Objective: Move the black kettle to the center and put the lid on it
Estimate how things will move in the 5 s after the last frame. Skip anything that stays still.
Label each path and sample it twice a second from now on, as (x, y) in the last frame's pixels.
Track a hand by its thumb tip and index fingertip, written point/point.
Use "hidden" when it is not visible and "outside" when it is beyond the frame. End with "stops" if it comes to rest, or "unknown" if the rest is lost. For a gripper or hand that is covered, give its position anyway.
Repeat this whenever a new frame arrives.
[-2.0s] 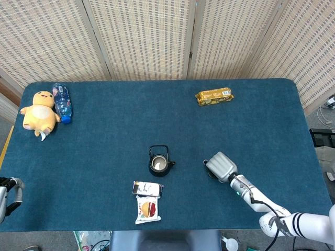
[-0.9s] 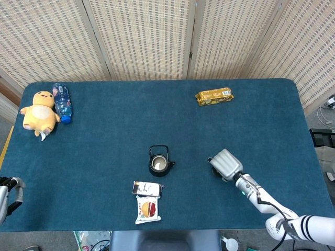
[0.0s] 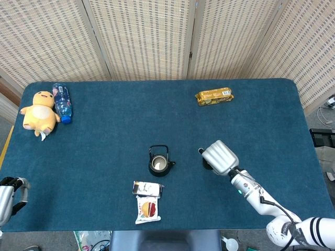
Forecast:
black kettle lid: (210, 162) (194, 159) (179, 158) (168, 160) (162, 161) (159, 161) stops
right robot hand: (206, 160)/(208, 157) (191, 157)/(192, 155) (175, 156)/(177, 154) (164, 159)/(165, 155) (159, 159)/(160, 156) (156, 160)/(157, 156) stops

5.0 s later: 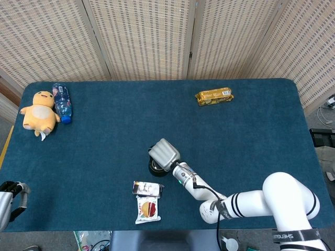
left robot hand: (26, 190)/(20, 186) (26, 190)/(20, 186) (26, 190)/(20, 186) (28, 191)/(22, 187) (28, 191)/(22, 187) (28, 190)/(22, 186) (27, 190)/(21, 186) (27, 190)/(21, 186) (27, 190)/(21, 186) (29, 191)/(23, 187) (33, 190)/(27, 186)
right robot hand: (157, 161)/(158, 157) (156, 161)/(158, 157) (154, 160)/(158, 156) (158, 159)/(160, 155) (159, 160)/(159, 156) (159, 160)/(159, 156) (160, 160)/(159, 156) (161, 159)/(159, 155) (161, 159)/(159, 155) (165, 157)/(166, 152) (191, 156)/(192, 151)

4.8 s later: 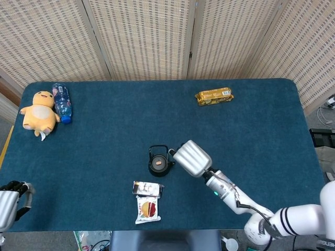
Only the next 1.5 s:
left robot hand: (31, 191)/(25, 187) (35, 190)/(29, 185) (39, 188)/(35, 184) (37, 186)/(32, 181)
right robot hand: (172, 155)/(175, 151) (218, 157)/(216, 152) (261, 170)/(260, 163) (285, 174)/(287, 167)

